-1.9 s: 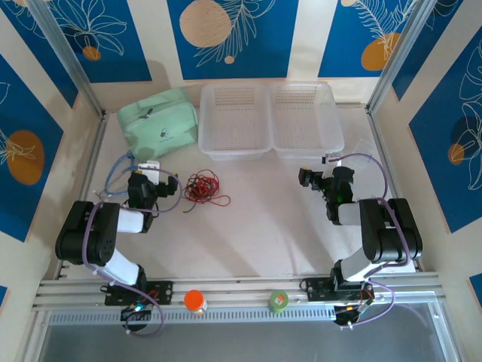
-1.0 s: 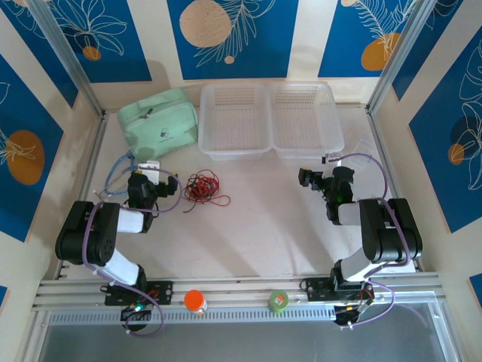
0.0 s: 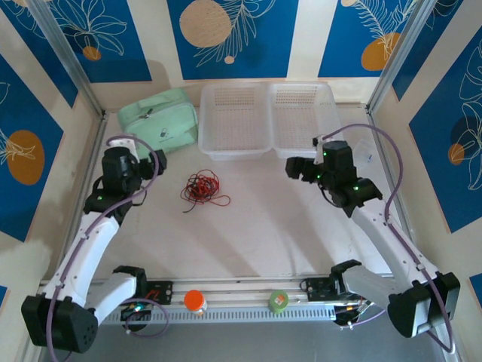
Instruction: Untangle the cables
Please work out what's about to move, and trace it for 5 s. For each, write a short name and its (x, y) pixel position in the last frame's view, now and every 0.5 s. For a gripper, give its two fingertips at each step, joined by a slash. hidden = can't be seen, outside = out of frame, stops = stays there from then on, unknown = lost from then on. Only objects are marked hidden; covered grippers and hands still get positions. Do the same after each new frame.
black cable: (199, 189) (199, 189) (215, 193) (226, 209) (224, 211) (227, 213) (231, 214) (232, 216) (232, 218) (233, 220) (235, 222)
black cable: (200, 189) (200, 189) (217, 194) (229, 209) (227, 212) (231, 213) (236, 215) (238, 217) (240, 219) (242, 222) (242, 223)
red cable: (204, 190) (204, 190) (221, 196) (233, 211) (231, 214) (235, 216) (238, 219) (238, 220) (236, 222) stops
red cable: (204, 188) (204, 188) (222, 191) (236, 206) (234, 209) (240, 211) (245, 213) (251, 216) (255, 219) (260, 222) (262, 222)
red cable: (205, 187) (205, 187) (223, 191) (237, 205) (236, 208) (242, 210) (248, 213) (254, 216) (261, 219) (267, 223) (272, 225)
robot's left gripper: (135, 159)/(159, 153) (180, 188)/(197, 184) (209, 190)/(210, 190) (224, 204)/(225, 204) (221, 205)/(222, 206) (217, 207)/(229, 207) (215, 207)/(229, 209) (230, 210)/(232, 210) (218, 200)/(219, 200) (200, 211)/(213, 210) (202, 195)/(220, 197)
robot's right gripper: (293, 162)/(317, 163) (260, 190)/(284, 192) (253, 195)/(271, 199) (243, 205)/(259, 211) (245, 214)/(246, 214) (262, 219)/(268, 222) (247, 200)/(272, 209) (251, 211)/(258, 214) (268, 209)/(269, 210) (277, 223)/(279, 224) (274, 210)/(293, 217)

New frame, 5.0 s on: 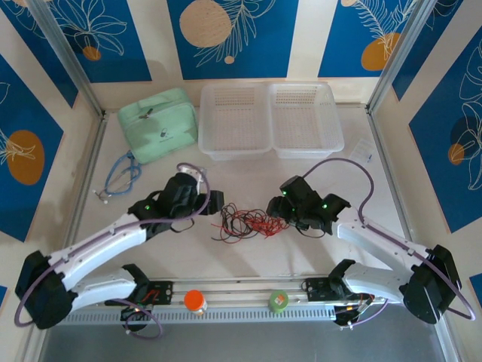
black cable: (235, 222) (235, 222) (234, 226) (227, 228) (212, 224) (216, 225) (219, 226) (212, 220) (205, 216) stops
black cable: (242, 223) (242, 223) (243, 224) (247, 222) (246, 222) (246, 222) (244, 222) (231, 217) (224, 212) stops
red cable: (236, 225) (236, 225) (238, 227) (233, 232) (226, 225) (229, 227) (232, 228) (226, 219) (221, 213) stops
red cable: (262, 222) (262, 222) (261, 222) (272, 224) (271, 228) (270, 228) (270, 228) (261, 219) (252, 210) stops
red cable: (272, 225) (271, 225) (270, 223) (286, 220) (289, 231) (289, 231) (291, 232) (301, 230) (304, 233) stops
robot's left gripper: (203, 195)/(221, 197) (218, 211)/(238, 211) (224, 217)/(225, 217) (212, 212)/(213, 212) (193, 199)/(200, 199) (193, 194)/(212, 196) (233, 213)/(250, 219) (225, 208)/(226, 208) (212, 199)/(223, 200) (208, 191)/(225, 194) (188, 204)/(204, 203)
robot's right gripper: (274, 210)/(293, 217) (265, 225)/(285, 219) (274, 222)/(275, 222) (290, 217)/(291, 217) (295, 226)/(304, 232) (286, 227)/(307, 231) (278, 230)/(297, 231) (301, 223)/(301, 223) (304, 221)/(308, 224) (299, 223)/(308, 229) (262, 208)/(274, 209)

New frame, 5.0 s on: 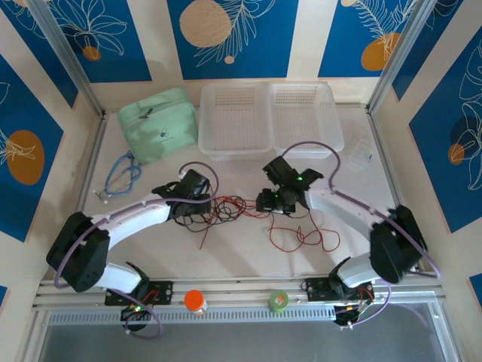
black cable: (202, 215) (201, 215) (204, 212) (207, 210) (208, 211) (209, 211) (209, 211) (208, 202) (208, 195) (208, 193) (206, 190)
black cable: (226, 210) (226, 210) (239, 207) (248, 205) stops
red cable: (218, 212) (218, 211) (218, 205) (219, 201) (220, 201) (221, 201) (221, 201) (219, 198) (218, 195) stops
red cable: (251, 208) (252, 208) (265, 209) (274, 208) stops
robot's left gripper: (188, 204)/(204, 203) (189, 209)/(199, 208) (190, 208)/(191, 208) (195, 206)/(198, 206) (194, 195)/(206, 196) (189, 203)/(199, 202) (196, 199)/(198, 199) (196, 183)/(196, 183) (197, 171)/(197, 171) (196, 168)/(196, 168) (189, 162)/(189, 162)
robot's right gripper: (262, 208)/(275, 209) (233, 202)/(247, 201) (254, 202)/(257, 202) (266, 198)/(271, 199) (266, 189)/(283, 193) (273, 212)/(287, 214) (273, 215)/(287, 218) (267, 212)/(280, 216) (235, 208)/(246, 212) (227, 193)/(238, 193) (236, 182)/(236, 182)

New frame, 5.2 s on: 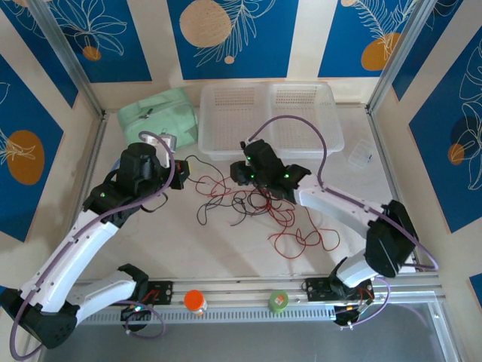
black cable: (205, 189) (203, 186) (206, 178) (209, 168) (211, 173) (213, 178) (212, 166) (220, 133) (232, 103) (236, 119) (240, 134)
red cable: (217, 193) (216, 193) (219, 195) (222, 202) (216, 213) stops
robot's left gripper: (188, 164)/(188, 164) (188, 159)/(188, 159) (184, 163)/(184, 163) (186, 172)/(186, 172) (185, 175)/(185, 175) (175, 181)/(175, 181) (177, 167)/(177, 167) (197, 114)/(197, 114) (221, 75)/(221, 75) (231, 97)/(231, 97) (224, 107)/(238, 112)
robot's right gripper: (235, 170)/(241, 169) (220, 191)/(235, 183) (225, 173)/(225, 173) (226, 156)/(227, 156) (242, 168)/(243, 168) (257, 180)/(257, 179) (262, 174)/(262, 174) (271, 178)/(289, 163) (288, 208)/(316, 199) (287, 223)/(313, 222) (294, 231)/(318, 236)

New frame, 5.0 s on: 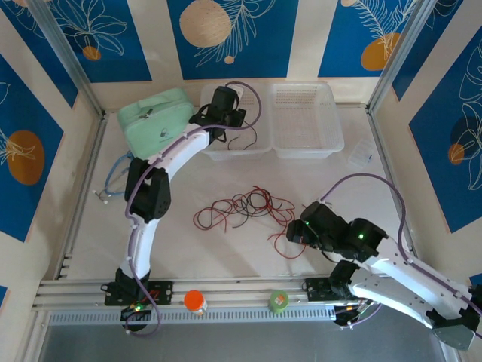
red cable: (304, 238) (304, 238) (303, 239) (299, 232) (292, 208) (288, 187) (288, 184) (288, 181) (288, 179) stops
robot's left gripper: (224, 107)/(238, 113) (209, 114)/(229, 119) (206, 167)/(225, 173) (198, 176)/(217, 182) (203, 180)/(219, 186) (225, 184)/(240, 191) (265, 189)/(275, 197) (276, 205)/(288, 212) (276, 207)/(291, 212) (285, 202)/(300, 206) (278, 187)/(296, 191)
robot's right gripper: (294, 230)/(318, 235) (299, 232)/(314, 238) (296, 232)/(306, 236) (299, 224)/(299, 224) (297, 192)/(297, 192) (297, 154)/(297, 154) (297, 153)/(297, 153) (294, 160)/(294, 160) (299, 155)/(299, 155) (295, 156)/(296, 156) (294, 159)/(294, 159)

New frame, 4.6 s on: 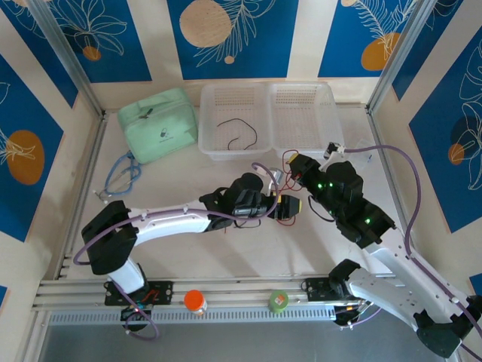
red cable: (275, 207) (275, 207) (275, 207) (276, 208) (280, 216) (284, 224) stops
red cable: (287, 178) (284, 178) (281, 177) (281, 178) (294, 181) (308, 184) (302, 179) (290, 180) (277, 186) (271, 193) (269, 198)
robot's left gripper: (284, 200)/(300, 204) (276, 184)/(294, 188) (276, 181)/(278, 181) (240, 177)/(245, 178) (216, 179)/(222, 180) (237, 185)/(252, 195) (277, 191)/(288, 209) (253, 173)/(263, 190) (249, 183)/(252, 194) (251, 185)/(253, 196) (256, 184)/(258, 192)
robot's right gripper: (294, 156)/(294, 157) (294, 159)/(294, 159) (297, 165)/(297, 165) (311, 167)/(311, 167) (316, 172)/(316, 173) (320, 167)/(320, 167) (315, 157)/(315, 158) (304, 155)/(304, 154) (289, 183)/(289, 183) (290, 190)/(290, 190) (288, 192)/(288, 192)

